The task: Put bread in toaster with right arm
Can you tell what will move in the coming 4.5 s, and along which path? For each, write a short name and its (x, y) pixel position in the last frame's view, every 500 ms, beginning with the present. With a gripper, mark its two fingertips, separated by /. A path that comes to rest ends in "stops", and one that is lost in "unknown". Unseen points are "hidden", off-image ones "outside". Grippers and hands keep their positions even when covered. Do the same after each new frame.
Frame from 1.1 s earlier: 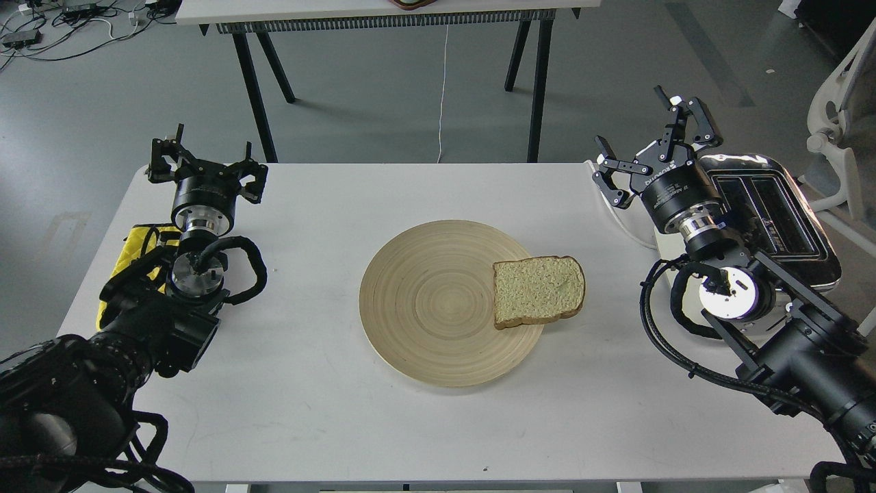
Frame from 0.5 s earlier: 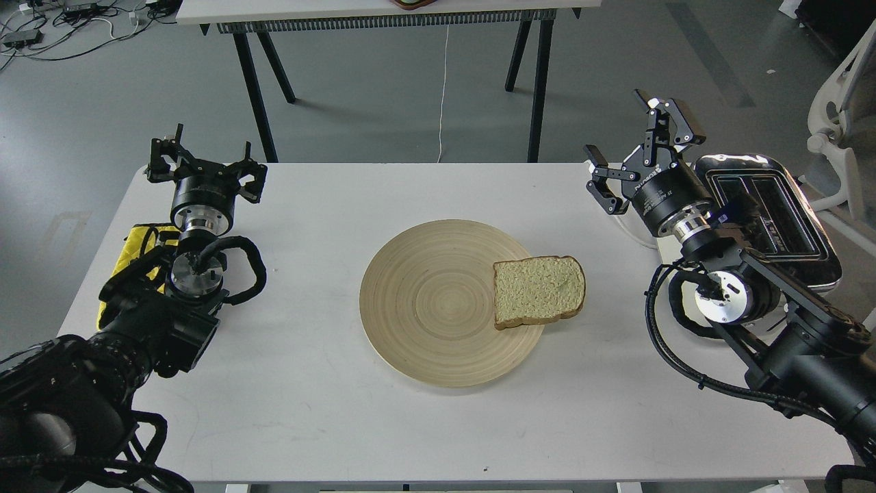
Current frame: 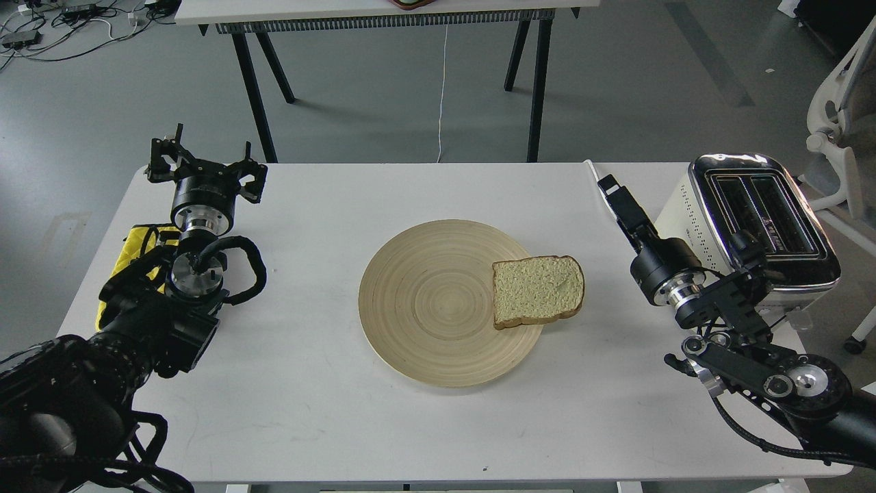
slice of bread: (538, 290) (538, 290) (542, 287) (596, 248) (785, 127) (811, 153) (785, 192) (762, 201) hidden (743, 212)
robot's right gripper: (604, 188)/(623, 217) (586, 259)/(609, 285) (559, 289)/(559, 289) (607, 225)/(607, 225) (834, 87)/(834, 87) (834, 154)/(834, 154) (806, 184)/(808, 185) (760, 174)/(805, 187) (714, 73)/(712, 122) (611, 107)/(569, 154)

